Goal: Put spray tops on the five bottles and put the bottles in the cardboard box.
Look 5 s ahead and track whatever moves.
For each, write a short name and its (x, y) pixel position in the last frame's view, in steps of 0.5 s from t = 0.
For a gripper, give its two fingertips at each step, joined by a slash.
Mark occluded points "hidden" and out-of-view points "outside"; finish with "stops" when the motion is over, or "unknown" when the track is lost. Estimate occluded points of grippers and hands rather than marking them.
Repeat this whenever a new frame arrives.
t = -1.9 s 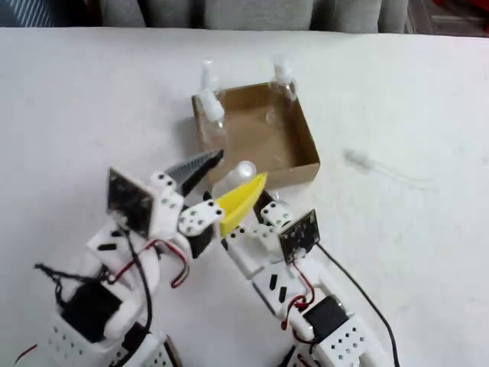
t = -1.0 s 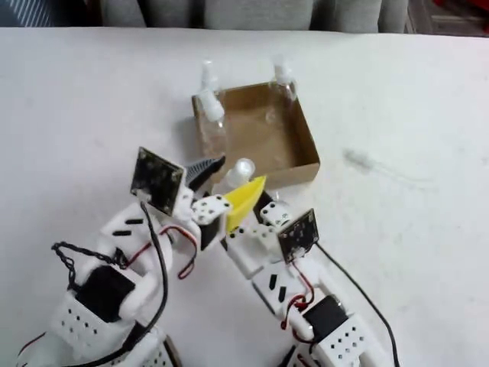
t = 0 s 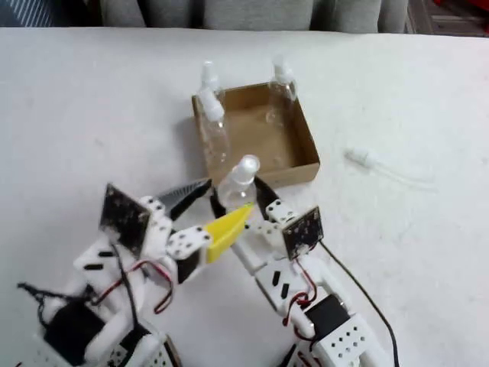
clear bottle with white spray top: (238, 186) (275, 161) (261, 132) (255, 139) (250, 143) (251, 150) (244, 143) (242, 143) (232, 146) (226, 158) (230, 173)
left gripper: (211, 180)/(254, 203) (206, 193)/(211, 196) (251, 230)/(254, 232) (251, 224)/(254, 227) (247, 222)/(251, 226) (241, 216)/(247, 222) (234, 211)/(241, 216) (236, 210)/(243, 215) (237, 211)/(244, 217) (236, 212)/(243, 219) (239, 215)/(246, 221)
right gripper: (212, 189)/(253, 176) (249, 164)/(289, 157) (235, 139)/(275, 135) (230, 153)/(270, 147) (226, 160)/(265, 151) (226, 164)/(265, 155) (218, 152)/(259, 144) (215, 152)/(256, 142) (204, 149)/(246, 137) (200, 163)/(238, 150) (204, 178)/(244, 164)

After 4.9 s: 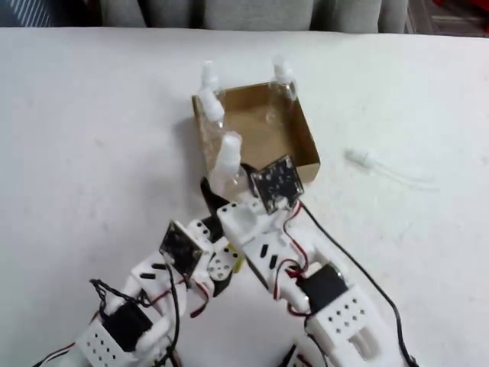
clear bottle with white spray top: (228, 171) (236, 181) (265, 164) (287, 136) (289, 114) stops
left gripper: (239, 215)/(246, 221) (240, 215)/(246, 221) (236, 207)/(239, 210) (167, 193)/(172, 195) (145, 191)/(150, 192) stops
right gripper: (203, 177)/(241, 163) (209, 182)/(253, 169) (238, 164)/(284, 157) (264, 130)/(304, 128) (269, 107)/(305, 108) (273, 106)/(307, 106) stops

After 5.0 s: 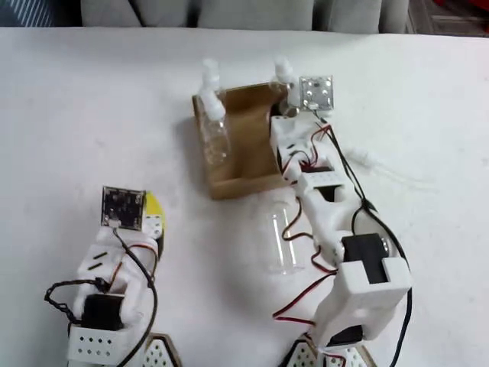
left gripper: (144, 191)/(149, 192) (144, 191)/(149, 192) (144, 191)/(149, 192) (144, 191)/(149, 192) (144, 191)/(149, 192) (144, 191)/(149, 192) (144, 191)/(149, 192) (152, 195)/(157, 196) (160, 199)/(165, 200) (167, 189)/(172, 189) (215, 202)/(224, 203)
right gripper: (274, 106)/(306, 107) (274, 108)/(319, 109) (274, 110)/(331, 111) (273, 107)/(337, 109) (273, 105)/(340, 106) (276, 98)/(345, 99) (296, 111)/(371, 117) (325, 165)/(371, 169) (353, 220)/(371, 221) (357, 231)/(369, 232) (358, 231)/(369, 232)

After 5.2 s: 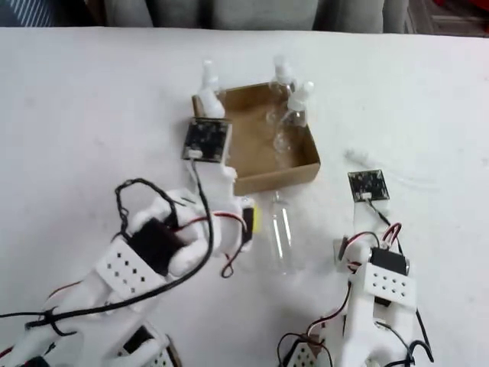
clear uncapped bottle: (282, 233) (282, 233) (282, 233) (282, 233) (281, 234) (272, 238) (245, 245) (210, 248) (184, 254) stops
left gripper: (246, 215)/(256, 216) (254, 214)/(279, 212) (262, 213)/(302, 209) (266, 216)/(313, 208) (264, 223)/(307, 216) (260, 227)/(295, 225) (238, 231)/(267, 232) (202, 239)/(231, 244) (173, 246)/(207, 253) (167, 245)/(215, 253) (169, 240)/(215, 245)

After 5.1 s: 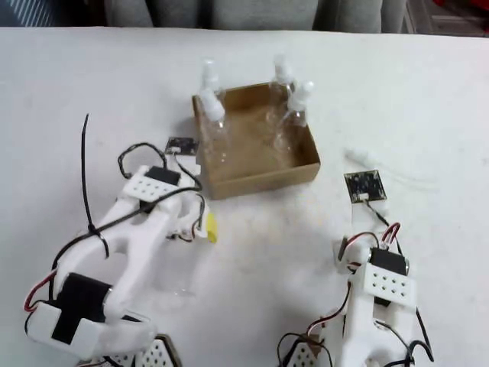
left gripper: (170, 239)/(215, 243) (173, 240)/(210, 243) (172, 242)/(208, 247) (170, 239)/(212, 249) (169, 235)/(217, 251) (168, 231)/(222, 253) (167, 234)/(217, 256) (172, 241)/(214, 261) (175, 242)/(215, 265) (175, 239)/(228, 265) (182, 240)/(217, 258)

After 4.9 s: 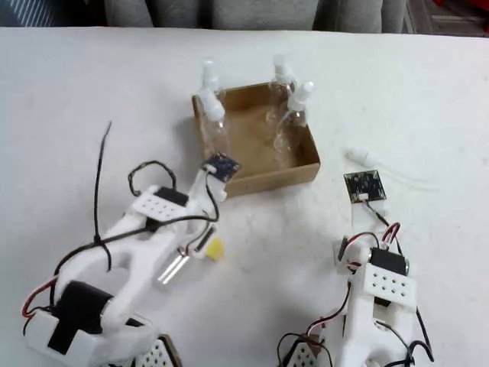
clear uncapped bottle: (184, 253) (188, 255) (175, 227) (168, 226) (168, 226) (168, 226) (168, 226) (169, 216) (155, 177) (176, 180) (196, 191)
white spray top with tube: (384, 168) (384, 168) (384, 168) (384, 168) (384, 168) (383, 167) (382, 163) hidden hidden (325, 115) (257, 84)
left gripper: (182, 240)/(216, 260) (183, 240)/(219, 248) (162, 213)/(193, 213) (158, 212)/(191, 214) (158, 212)/(191, 215) (158, 212)/(191, 215) (158, 212)/(191, 215) (156, 203)/(192, 203) (139, 161)/(182, 158) (168, 156)/(215, 166) (191, 167)/(234, 181)
right gripper: (358, 231)/(370, 232) (360, 231)/(372, 232) (392, 203)/(404, 198) (386, 183)/(404, 161) (366, 170)/(382, 148) (362, 165)/(373, 152) (364, 160)/(372, 149) (394, 146)/(406, 138) (396, 139)/(413, 136) (309, 109)/(337, 104) (233, 75)/(271, 68)

